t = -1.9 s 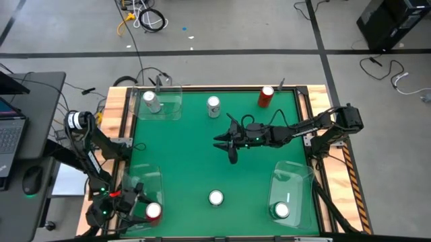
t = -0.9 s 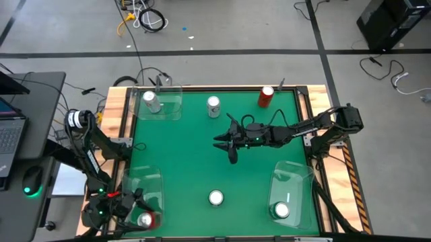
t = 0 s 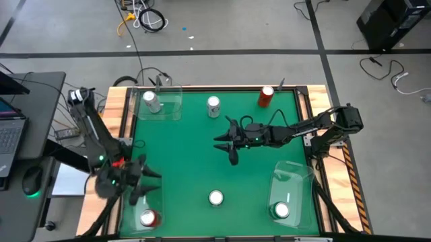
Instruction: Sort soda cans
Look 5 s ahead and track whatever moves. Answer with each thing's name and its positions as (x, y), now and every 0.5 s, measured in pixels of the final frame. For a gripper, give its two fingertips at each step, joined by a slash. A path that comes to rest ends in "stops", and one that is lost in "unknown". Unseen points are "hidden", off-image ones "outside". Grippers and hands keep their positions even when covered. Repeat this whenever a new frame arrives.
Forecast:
robot's left gripper: (162, 177)/(160, 187) (166, 149)/(166, 149) (180, 130)/(180, 130) (201, 122)/(201, 122) (214, 103)/(216, 107) (209, 98)/(214, 108) (210, 98)/(216, 107) (214, 99)/(219, 108) (212, 100)/(218, 109) (212, 103)/(217, 113) (209, 103)/(215, 112)
robot's right gripper: (214, 145)/(214, 139) (216, 131)/(217, 126) (226, 127)/(228, 118) (230, 150)/(229, 139) (234, 152)/(234, 140) (234, 152)/(234, 140) (234, 152)/(234, 140) (232, 137)/(234, 126) (232, 116)/(234, 113) (232, 110)/(236, 106) (231, 103)/(231, 102)

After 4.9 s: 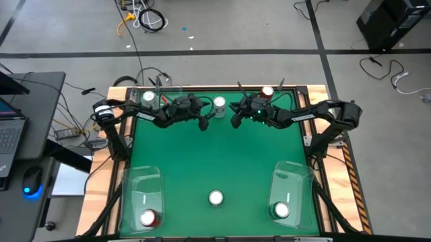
silver soda can: (220, 107) (220, 106) (219, 106) (218, 110) (220, 117) (222, 125) (222, 130) (221, 131) (219, 132) (219, 132) (217, 120)
robot's left gripper: (210, 103)/(215, 113) (211, 103)/(217, 111) (214, 101)/(219, 110) (216, 107)/(220, 116) (216, 115)/(218, 122) (221, 121)/(223, 129) (221, 121)/(222, 130) (220, 123)/(221, 133) (220, 127)/(221, 139) (219, 130)/(219, 141) (219, 117)/(220, 128)
robot's right gripper: (230, 105)/(231, 103) (227, 105)/(227, 105) (221, 113)/(221, 113) (220, 115)/(220, 115) (218, 118)/(219, 118) (227, 118)/(229, 112) (238, 126)/(241, 120) (233, 127)/(233, 127) (231, 128)/(231, 128) (231, 129)/(231, 128) (235, 118)/(235, 117)

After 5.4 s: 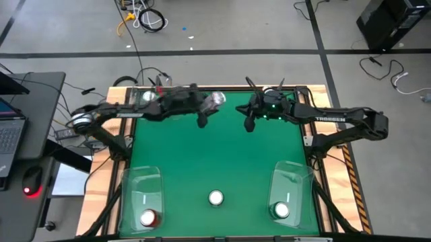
silver soda can: (211, 102) (200, 108) (187, 100) (173, 92) (163, 89) (163, 95) (166, 98) (170, 100) (174, 101) stops
robot's left gripper: (214, 97)/(218, 109) (205, 103)/(207, 115) (204, 103)/(206, 115) (177, 82)/(186, 91) (164, 86)/(175, 90) (163, 90)/(174, 93) (166, 93)/(177, 95) (167, 93)/(178, 95) (168, 91)/(181, 94) (170, 89)/(182, 92) (173, 87)/(186, 93)
robot's right gripper: (236, 109)/(236, 109) (210, 109)/(210, 109) (203, 111)/(203, 111) (206, 112)/(206, 112) (206, 113)/(206, 113) (206, 114)/(206, 114) (207, 114)/(207, 114) (207, 114)/(207, 114) (207, 115)/(207, 115) (207, 115)/(207, 114) (210, 120)/(210, 119)

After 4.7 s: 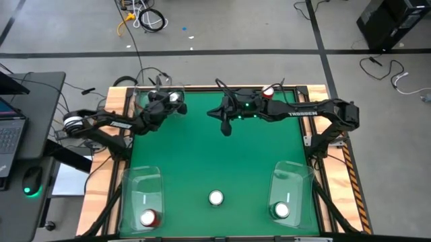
robot's left gripper: (170, 87)/(183, 92) (177, 91)/(189, 98) (195, 119)/(200, 130) (198, 137)/(199, 149) (198, 139)/(199, 151) stops
robot's right gripper: (208, 114)/(208, 114) (212, 130)/(212, 129) (215, 158)/(215, 154) (214, 183)/(215, 177) (214, 197)/(215, 191) (215, 207)/(217, 190) (212, 204)/(214, 186) (215, 208)/(216, 191) (215, 207)/(216, 191) (215, 212)/(215, 196) (216, 214)/(216, 197)

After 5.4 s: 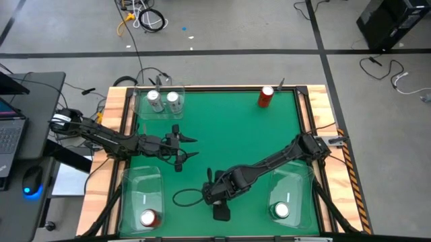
green soda can: hidden hidden hidden (278, 175) (285, 182) (284, 186) stops
robot's left gripper: (198, 141)/(199, 152) (198, 141)/(199, 152) (197, 140)/(199, 152) (197, 140)/(199, 152) (197, 140)/(199, 152) (197, 140)/(199, 151) (197, 140)/(199, 151) (198, 131)/(201, 142) (180, 110)/(182, 114) (162, 116)/(162, 116) (159, 113)/(160, 117)
robot's right gripper: (216, 209)/(217, 195) (221, 197)/(224, 182) (237, 193)/(245, 179) (272, 183)/(283, 173) (285, 185)/(297, 177) (278, 189)/(289, 182) (278, 190)/(290, 181) (282, 184)/(295, 174) (270, 165)/(277, 155) (239, 158)/(239, 157) (233, 155)/(233, 153)

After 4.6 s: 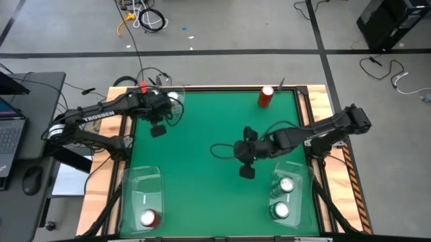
silver soda can: (174, 103) (174, 103) (174, 102) (172, 101) (170, 101) (166, 101) (164, 102) (156, 95) stops
silver soda can: (156, 101) hidden hidden hidden (152, 107) (154, 113) (158, 117) (154, 111) stops
clear plastic bin: (160, 102) (160, 102) (160, 102) (159, 102) (158, 104) (157, 109) (159, 113) (154, 107) stops
robot's left gripper: (161, 116)/(161, 116) (161, 110)/(162, 116) (161, 108)/(162, 115) (159, 109)/(160, 115) (161, 118)/(161, 118) (167, 117)/(167, 117) (175, 114)/(175, 114) (170, 102)/(170, 102) (170, 103)/(173, 103) (172, 100)/(178, 103) (173, 112)/(176, 119)

